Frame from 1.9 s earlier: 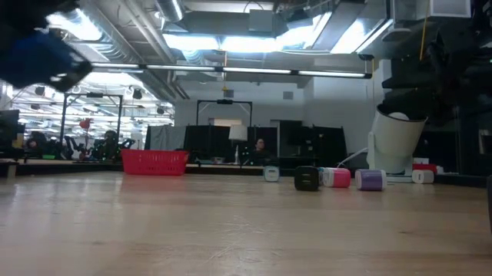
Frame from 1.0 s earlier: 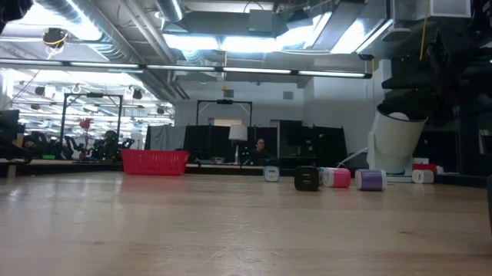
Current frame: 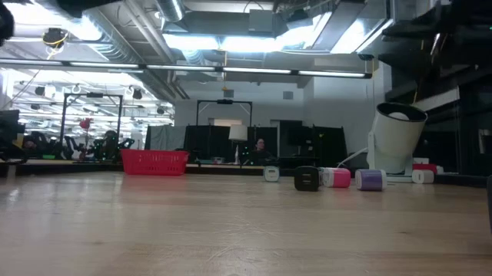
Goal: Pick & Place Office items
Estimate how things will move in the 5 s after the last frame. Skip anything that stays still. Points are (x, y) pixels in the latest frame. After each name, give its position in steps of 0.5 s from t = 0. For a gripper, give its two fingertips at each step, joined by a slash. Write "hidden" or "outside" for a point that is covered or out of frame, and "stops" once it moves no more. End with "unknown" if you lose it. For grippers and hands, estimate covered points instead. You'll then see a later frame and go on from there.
purple and white charger: (371, 180) (371, 180) (371, 180) (370, 179) (365, 173) (361, 167) (281, 114) (219, 88) (185, 102) (178, 107) (181, 115)
robot's left gripper: outside (176, 28)/(168, 15) (208, 73)/(203, 65) (215, 83)/(210, 75) (215, 82)/(209, 74) (215, 74)/(210, 68) (192, 40)/(187, 33) (159, 30)/(151, 19) (153, 28)/(144, 16) (152, 25)/(142, 12) (153, 24)/(143, 10)
robot's right gripper: (385, 28)/(381, 53) (362, 84)/(362, 102) (375, 163)/(372, 163) (378, 180)/(373, 180) (367, 187)/(364, 186) (360, 175)/(357, 177) (257, 45)/(260, 53) (196, 87)/(201, 92) (158, 97)/(164, 102) (172, 106)/(177, 111) (172, 106)/(177, 112)

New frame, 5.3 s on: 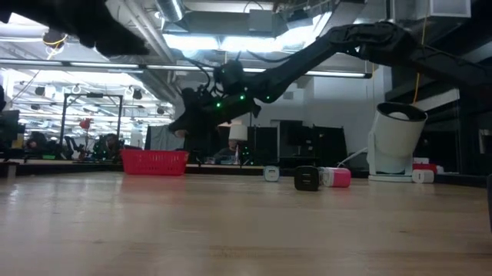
purple and white charger: (180, 130) (166, 100) (156, 75) (157, 74) (154, 71) (153, 71) (152, 71) (138, 61) (136, 74) (148, 87) hidden
robot's left gripper: (150, 53)/(146, 45) (144, 70)/(141, 69) (146, 84)/(141, 90) (152, 54)/(146, 59) (156, 63)/(148, 70) (155, 67)/(149, 71) (154, 68)/(149, 71) (142, 65)/(138, 68) (133, 72)/(134, 77) (153, 88)/(154, 92) (160, 123)/(161, 127)
robot's right gripper: (169, 125)/(175, 131) (157, 116)/(161, 123) (148, 54)/(143, 68) (150, 57)/(145, 70) (146, 52)/(141, 65) (145, 50)/(140, 64) (142, 50)/(138, 64) (151, 58)/(147, 89) (153, 63)/(149, 86) (142, 54)/(137, 78) (135, 42)/(127, 69)

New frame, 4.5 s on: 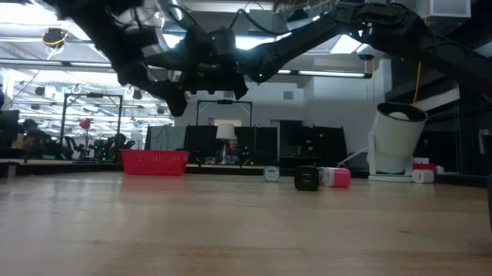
purple and white charger: (148, 87) hidden hidden hidden hidden (181, 151) (188, 148) hidden hidden hidden hidden
red plastic basket: (155, 162) (155, 162) (155, 162) (152, 160) (156, 163) (165, 163) (169, 163) stops
robot's left gripper: (153, 88)/(154, 92) (160, 123)/(161, 127) (159, 144)/(160, 148) (160, 160)/(161, 162) (171, 161)/(172, 162) (183, 160)/(182, 159) (189, 157)/(189, 156) (192, 151)/(194, 154) (217, 60)/(220, 53) (170, 7)/outside outside
robot's right gripper: (142, 54)/(137, 78) (135, 42)/(127, 69) (128, 25)/(117, 56) outside/(119, 25) outside/(119, 18) outside outside outside outside outside (322, 135)/(317, 136)

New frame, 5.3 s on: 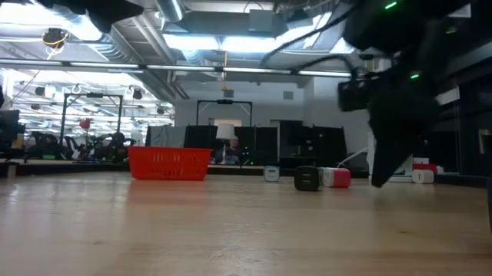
pink and white charger: (337, 178) (337, 178) (337, 178) (337, 178) (337, 178) (337, 178) (335, 177) (336, 177) (312, 153) (282, 123) (244, 112)
robot's left gripper: (144, 13)/outside (157, 65)/(157, 60) (172, 71)/(171, 65) (178, 71)/(177, 65) (178, 71)/(177, 65) (178, 71)/(176, 64) (178, 70)/(176, 63) (176, 75)/(173, 68) stops
robot's right gripper: (374, 184)/(377, 182) (311, 96)/(331, 117) (296, 118)/(313, 130) (333, 143)/(333, 142) (341, 153)/(338, 152) (341, 177)/(337, 173) (333, 175)/(333, 172) (333, 175)/(332, 174) (330, 181)/(329, 181) (295, 140)/(295, 142) (237, 91)/(241, 95)

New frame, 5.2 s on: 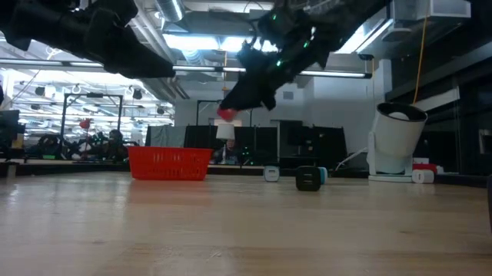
pink and white charger: (227, 113) (200, 123) (168, 143) hidden hidden hidden hidden hidden hidden hidden hidden
light blue and white charger: (271, 174) (271, 174) (271, 174) (271, 174) (271, 174) (271, 174) (270, 174) (265, 173) (261, 169) (236, 147) (211, 125)
robot's left gripper: (176, 74)/(174, 70) (175, 73)/(174, 68) (174, 78)/(171, 73) (173, 78)/(170, 73) (173, 79)/(170, 74) (173, 79)/(169, 73) (175, 73)/(170, 65) (175, 70)/(169, 60) (175, 70)/(169, 60) (175, 70)/(169, 61) (173, 75)/(167, 67)
robot's right gripper: (223, 104)/(227, 107) (195, 113)/(200, 118) (178, 122)/(187, 130) (215, 139)/(224, 141) (270, 154)/(274, 151) (258, 151)/(274, 150) (257, 151)/(278, 153) (256, 174)/(278, 174) (256, 175)/(273, 175) (240, 168)/(251, 169) (203, 120)/(213, 124)

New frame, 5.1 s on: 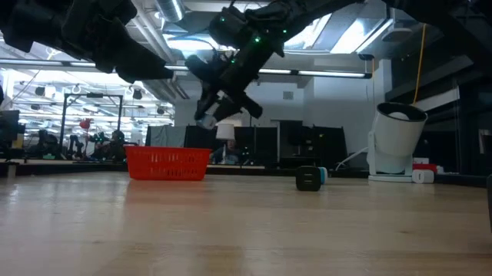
teal and white charger: (317, 176) (317, 176) (317, 176) (317, 176) (317, 176) (317, 176) (317, 176) hidden (296, 158) (232, 127) (204, 122)
robot's left gripper: (173, 75)/(167, 67) (173, 74)/(167, 65) (172, 77)/(166, 69) (169, 84)/(163, 76) (168, 86)/(162, 77) (168, 86)/(160, 77) (167, 86)/(160, 77) (167, 86)/(160, 77) (167, 86)/(160, 77) (169, 83)/(161, 73) (170, 79)/(162, 69)
robot's right gripper: (197, 116)/(207, 122) (182, 130)/(199, 139) (199, 129)/(216, 131) (294, 137)/(291, 131) (317, 151)/(309, 147) (316, 166)/(307, 160) (323, 179)/(314, 174) (323, 186)/(318, 182) (292, 146)/(293, 143) (215, 94)/(221, 98) (193, 119)/(199, 123)

